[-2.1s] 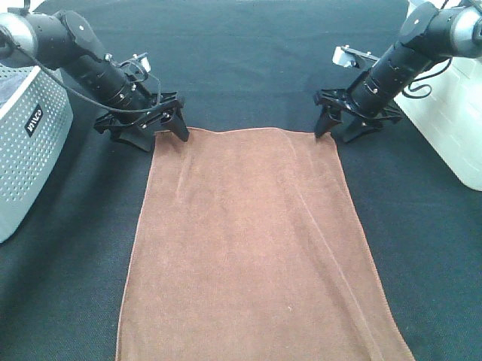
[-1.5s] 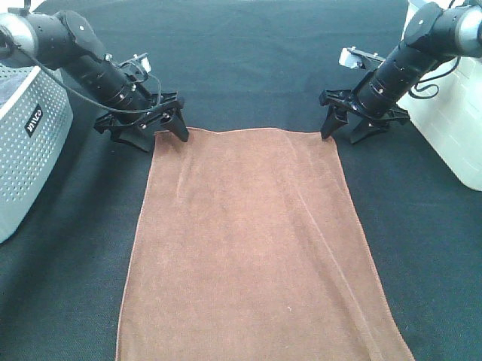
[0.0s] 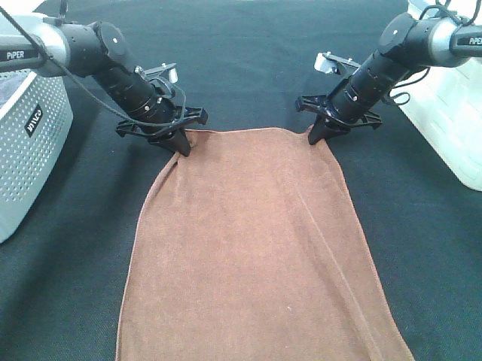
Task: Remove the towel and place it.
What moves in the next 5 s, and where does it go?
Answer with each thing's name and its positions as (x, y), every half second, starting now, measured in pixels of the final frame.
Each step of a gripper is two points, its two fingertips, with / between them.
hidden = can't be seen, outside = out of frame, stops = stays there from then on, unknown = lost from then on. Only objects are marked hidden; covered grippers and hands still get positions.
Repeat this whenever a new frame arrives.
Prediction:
brown towel: (256, 262) (259, 254) (264, 236) (265, 231) (264, 232) (263, 235) (263, 238) stops
left gripper: (185, 156)/(188, 153) (178, 135)/(181, 133) (179, 98)/(183, 96) (180, 84)/(184, 82) (180, 83)/(184, 81) (181, 87)/(185, 85) (183, 96)/(186, 94) (184, 101)/(189, 98) (182, 100)/(192, 98) (169, 89)/(196, 88) (159, 85)/(196, 84)
right gripper: (310, 141)/(313, 144) (312, 116)/(316, 118) (313, 73)/(317, 75) (313, 63)/(317, 65) (313, 64)/(316, 66) (311, 74)/(315, 76) (309, 87)/(312, 89) (305, 86)/(311, 87) (301, 86)/(313, 88) (307, 70)/(327, 73) (312, 61)/(339, 64)

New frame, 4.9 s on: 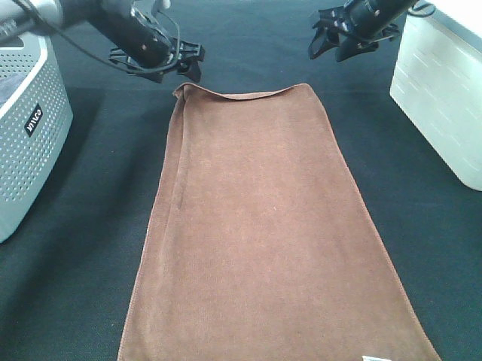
left gripper: (160, 82)/(198, 81) (159, 94)/(192, 93) (183, 100)/(194, 97) (186, 101)/(196, 98) (174, 63)/(189, 62) outside outside outside outside outside outside
right gripper: (311, 59)/(338, 61) (315, 68)/(342, 72) (312, 66)/(339, 71) (310, 65)/(337, 71) (316, 42)/(343, 48) outside outside outside outside outside outside

